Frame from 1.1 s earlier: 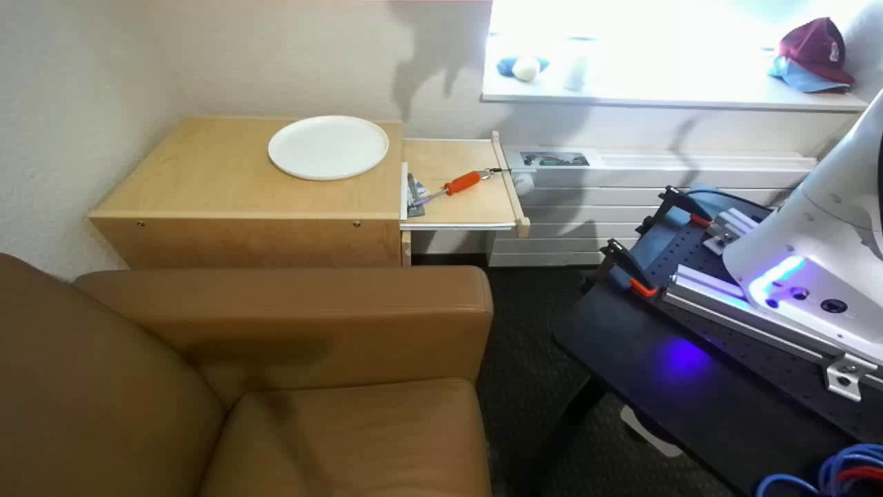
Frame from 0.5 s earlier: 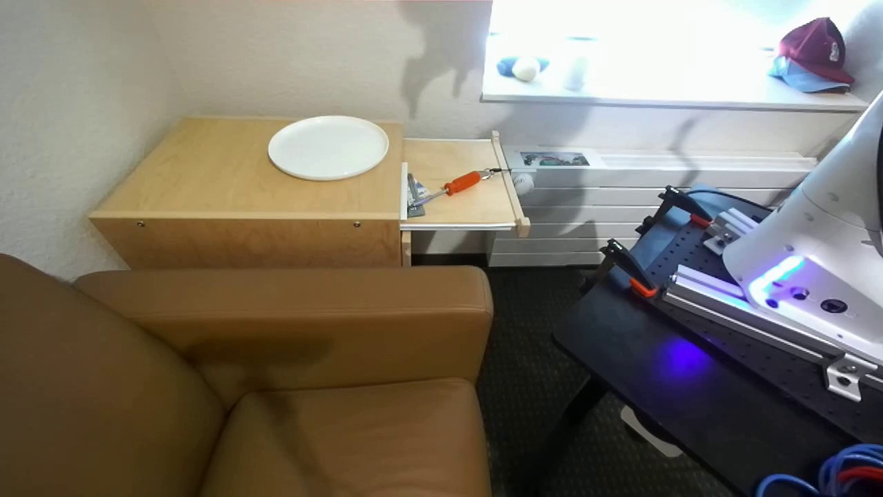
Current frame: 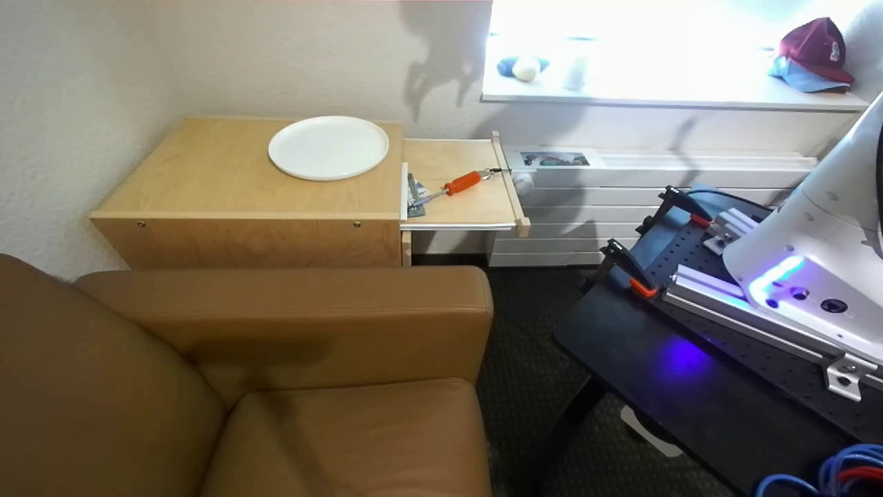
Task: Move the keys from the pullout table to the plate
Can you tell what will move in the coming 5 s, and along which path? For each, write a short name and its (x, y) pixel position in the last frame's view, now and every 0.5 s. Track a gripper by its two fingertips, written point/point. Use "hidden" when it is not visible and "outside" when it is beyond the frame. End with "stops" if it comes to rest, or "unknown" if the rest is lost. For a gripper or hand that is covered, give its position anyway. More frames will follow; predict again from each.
keys with metal keychain: (501, 171) (501, 171) (501, 171) (501, 171) (501, 171) (501, 171) (501, 171) (501, 171) (501, 171) (498, 168) (482, 136)
gripper: outside (587, 57)/(543, 59) (575, 73)/(528, 75) (537, 121)/(497, 116) (532, 130)/(494, 122) (508, 155)/(482, 139) (508, 161)/(483, 145) (507, 187)/(481, 171) (493, 179)/(478, 169) (489, 174)/(486, 171) (482, 143)/(479, 142)

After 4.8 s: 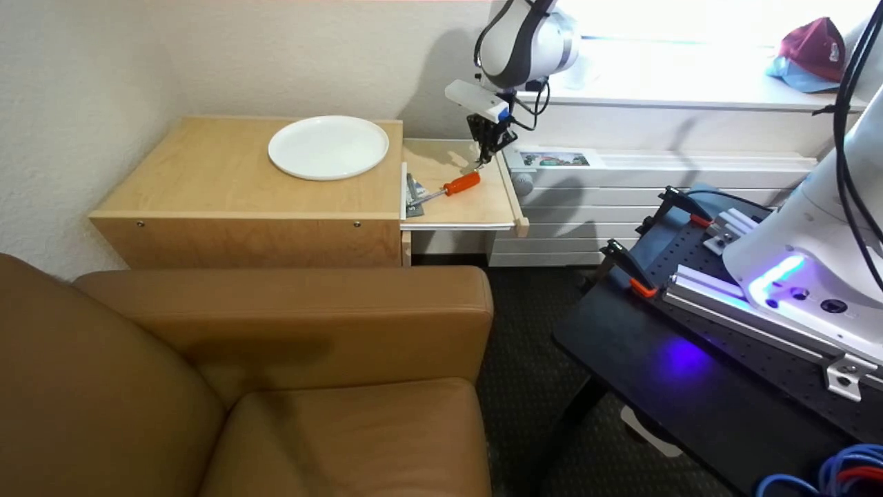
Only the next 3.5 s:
keys with metal keychain: (493, 163) (467, 97) (430, 100) (392, 109) (358, 118) (355, 129) (352, 141) (350, 149)
gripper: (486, 161)/(484, 160) (470, 99)/(466, 97) (468, 93)/(465, 92) (421, 109)/(417, 107) (364, 106)/(360, 104) (367, 125)/(364, 123) (339, 127)/(337, 125) (353, 151)/(341, 136)

